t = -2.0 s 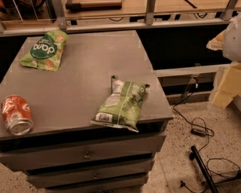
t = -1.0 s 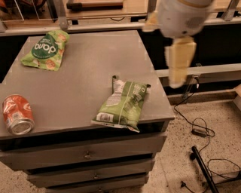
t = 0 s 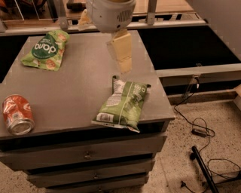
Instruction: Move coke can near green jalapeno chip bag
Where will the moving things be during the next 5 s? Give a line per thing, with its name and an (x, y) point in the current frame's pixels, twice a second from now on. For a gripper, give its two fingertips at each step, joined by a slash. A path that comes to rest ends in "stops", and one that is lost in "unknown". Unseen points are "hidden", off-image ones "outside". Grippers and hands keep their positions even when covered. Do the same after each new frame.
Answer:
red coke can: (17, 115) (17, 115) (17, 115) (17, 115) (17, 115) (17, 115) (17, 115) (17, 115) (16, 116) (30, 109) (42, 102)
robot gripper with yellow fingers: (79, 29)/(125, 77) (62, 36)/(113, 77) (30, 60)/(91, 83) (2, 83)/(70, 92) (1, 89)/(64, 97) (0, 94)/(57, 103) (0, 100)/(53, 106) (0, 111)/(42, 115) (0, 119)/(34, 119) (14, 117)/(47, 112) (27, 112)/(59, 105)

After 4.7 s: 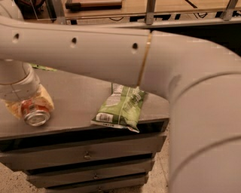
red coke can: (35, 107) (46, 100) (59, 90) (73, 77) (87, 65) (97, 57) (109, 57) (121, 61) (124, 63) (118, 64) (114, 65)
robot gripper with yellow fingers: (19, 117)/(51, 110) (31, 110)/(62, 103) (45, 98)/(75, 93) (60, 85)/(88, 82) (75, 71)/(101, 71) (85, 62)/(111, 63) (98, 62)/(122, 64) (110, 65)/(133, 67) (113, 67)/(135, 69) (108, 69)/(129, 71) (104, 70)/(125, 72)

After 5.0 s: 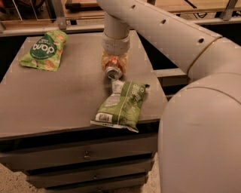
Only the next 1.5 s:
robot gripper with yellow fingers: (104, 70)/(125, 72) (98, 61)/(131, 67) (93, 52)/(137, 62) (89, 46)/(141, 59)

